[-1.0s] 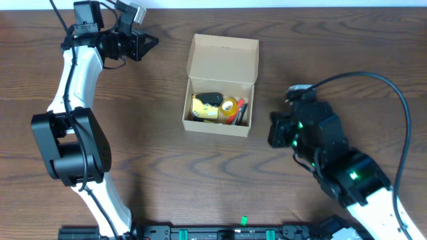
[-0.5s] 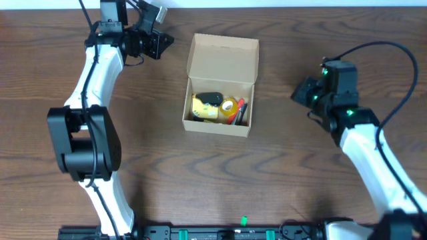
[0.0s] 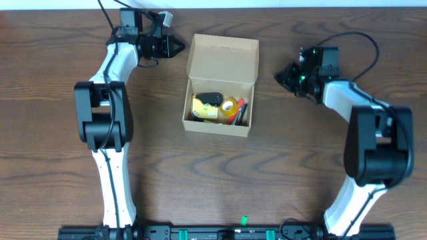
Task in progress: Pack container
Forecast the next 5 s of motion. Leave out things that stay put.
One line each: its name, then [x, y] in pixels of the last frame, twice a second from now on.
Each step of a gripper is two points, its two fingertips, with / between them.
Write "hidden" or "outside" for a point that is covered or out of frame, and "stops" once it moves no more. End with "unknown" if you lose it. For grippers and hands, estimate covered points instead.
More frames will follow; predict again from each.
cardboard box with hinged lid: [221, 85] [220, 84] [219, 85] [217, 91] [217, 107] stops
robot's left gripper: [183, 46]/[184, 46] [192, 48]/[193, 48] [196, 39]/[196, 39] [188, 48]/[188, 48] [184, 64]/[184, 64] [185, 69]/[185, 69] [199, 97]/[199, 97] [196, 121]/[197, 122] [189, 112]/[190, 112] [152, 118]/[181, 154] [141, 116]/[172, 150]
robot's right gripper: [277, 76]/[277, 76] [252, 58]/[252, 58] [246, 42]/[246, 42] [238, 52]/[238, 52] [241, 74]/[241, 74] [234, 89]/[234, 89] [242, 107]/[242, 107] [244, 118]/[244, 118] [247, 107]/[247, 107] [240, 104]/[268, 84] [240, 104]/[268, 84]

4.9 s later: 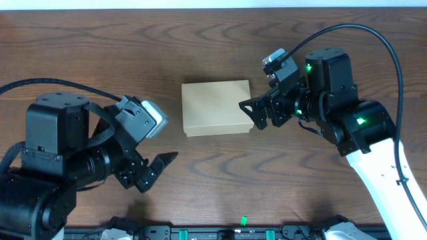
robot's left gripper: [146, 117]/[176, 152] [132, 120]/[165, 152] [80, 169]/[129, 177] [96, 155]/[134, 153] [107, 153]/[141, 149] [108, 149]/[142, 146] stops
robot's right gripper: [240, 104]/[268, 84] [240, 105]/[268, 84] [240, 105]/[268, 85] [240, 105]/[268, 85] [240, 105]/[268, 85] [240, 105]/[268, 85] [240, 105]/[268, 85] [261, 128]/[292, 103] [267, 174]/[295, 151] [264, 178]/[290, 156] [264, 178]/[290, 156]

